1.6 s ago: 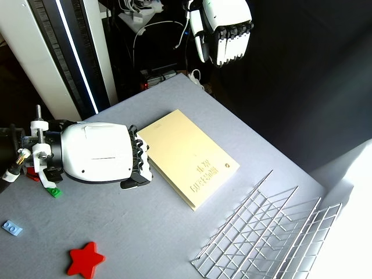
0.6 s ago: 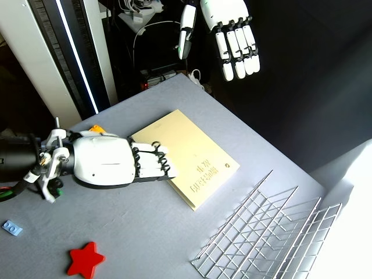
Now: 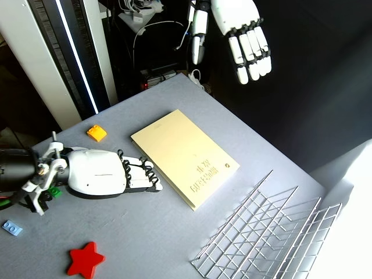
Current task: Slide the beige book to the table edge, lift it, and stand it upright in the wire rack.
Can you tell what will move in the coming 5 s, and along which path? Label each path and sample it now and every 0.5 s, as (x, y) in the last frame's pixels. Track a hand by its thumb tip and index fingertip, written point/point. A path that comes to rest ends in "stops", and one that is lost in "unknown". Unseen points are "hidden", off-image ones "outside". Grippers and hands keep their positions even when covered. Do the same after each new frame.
beige book: (185, 158) (194, 152) (203, 146) (210, 142) (217, 138) (221, 135) (224, 132) (227, 130) (229, 129) (231, 128) (233, 127)
left robot hand: (116, 158)/(152, 165) (132, 153)/(164, 159) (148, 148)/(176, 153) (160, 142)/(187, 149) (171, 136)/(195, 144) (177, 132)/(199, 140) (182, 129)/(203, 137) (186, 126)/(207, 134) (189, 124)/(210, 132) (192, 122)/(212, 130) (194, 120)/(214, 129)
right robot hand: (196, 63)/(244, 83) (205, 65)/(253, 84) (215, 66)/(262, 85) (219, 67)/(265, 86) (227, 71)/(270, 89) (233, 74)/(275, 93) (240, 76)/(280, 95) (241, 78)/(279, 97) (237, 81)/(272, 100) (235, 83)/(268, 102) (236, 86)/(268, 104)

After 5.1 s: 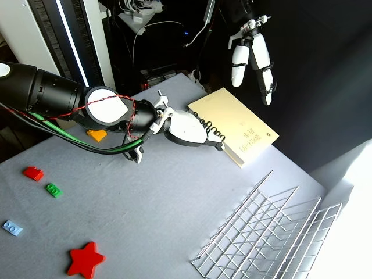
left robot hand: (194, 120)/(214, 128) (195, 119)/(214, 128) (196, 119)/(215, 128) (198, 120)/(216, 129) (199, 120)/(217, 129) (189, 132)/(214, 143) (160, 139)/(200, 156) (147, 132)/(196, 151) (144, 131)/(194, 151) stops
right robot hand: (236, 86)/(268, 105) (237, 86)/(268, 105) (239, 87)/(269, 105) (241, 87)/(271, 104) (244, 89)/(271, 106) (246, 94)/(271, 110) (246, 100)/(270, 115) (244, 104)/(273, 119) (248, 109)/(278, 124) (247, 115)/(277, 128) (245, 119)/(273, 131)

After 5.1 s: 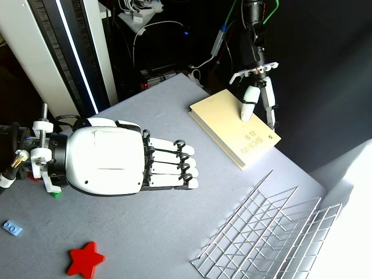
beige book: (234, 128) (234, 128) (235, 126) (235, 124) (240, 122) (251, 119) (274, 120) (304, 124) (325, 122) (344, 120) (354, 124)
right robot hand: (245, 120)/(273, 131) (245, 120)/(271, 130) (244, 118)/(267, 126) (244, 115)/(266, 123) (250, 112)/(274, 121) (261, 109)/(287, 119) (278, 105)/(310, 112) (298, 100)/(339, 102) (322, 91)/(354, 96) (348, 82)/(365, 90) (361, 79)/(371, 91)

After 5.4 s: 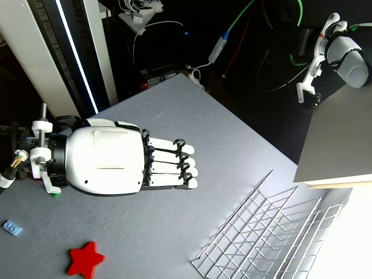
beige book: (350, 135) (334, 138) (328, 145) (330, 158) (330, 164) (330, 170) (327, 177) (330, 187) (327, 191) (325, 193) (322, 196)
right robot hand: (357, 86)/(371, 99) (333, 98)/(369, 106) (318, 105)/(365, 110) (322, 115)/(368, 119) (321, 119)/(365, 124) (322, 121)/(362, 127) (317, 131)/(358, 138) (323, 138)/(361, 146) (320, 141)/(357, 149) (317, 143)/(354, 152) (311, 147)/(349, 155)

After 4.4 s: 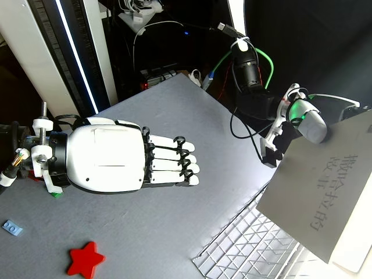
beige book: (325, 192) (322, 195) (319, 198) (318, 200) (318, 202) (316, 204) (306, 208) (281, 192) (277, 193) stops
metal wire rack: (272, 241) (271, 241) (270, 241) (270, 241) (269, 241) (268, 240) (266, 239) stops
left robot hand: (142, 130)/(194, 148) (143, 129)/(195, 147) (143, 128)/(195, 146) (144, 126)/(197, 143) (146, 125)/(198, 140) (148, 123)/(200, 137) (149, 121)/(202, 135) (149, 121)/(202, 136) (149, 121)/(202, 135) (149, 123)/(195, 144) (149, 124)/(188, 152)
right robot hand: (318, 142)/(355, 151) (312, 146)/(350, 154) (306, 150)/(346, 157) (307, 153)/(345, 160) (310, 155)/(345, 163) (310, 157)/(344, 166) (296, 162)/(337, 173) (305, 139)/(360, 199) (292, 131)/(356, 208) (288, 126)/(329, 187) (285, 121)/(303, 165)

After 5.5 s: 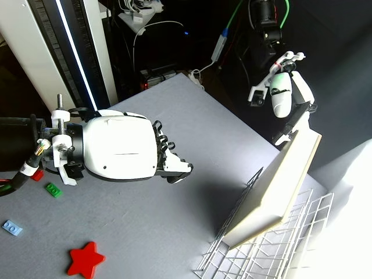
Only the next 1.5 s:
left robot hand: (149, 126)/(181, 161) (148, 129)/(173, 161) (146, 132)/(165, 161) (145, 135)/(157, 162)
right robot hand: (282, 116)/(277, 144) (260, 109)/(260, 129) (238, 102)/(243, 115) (216, 95)/(226, 100)

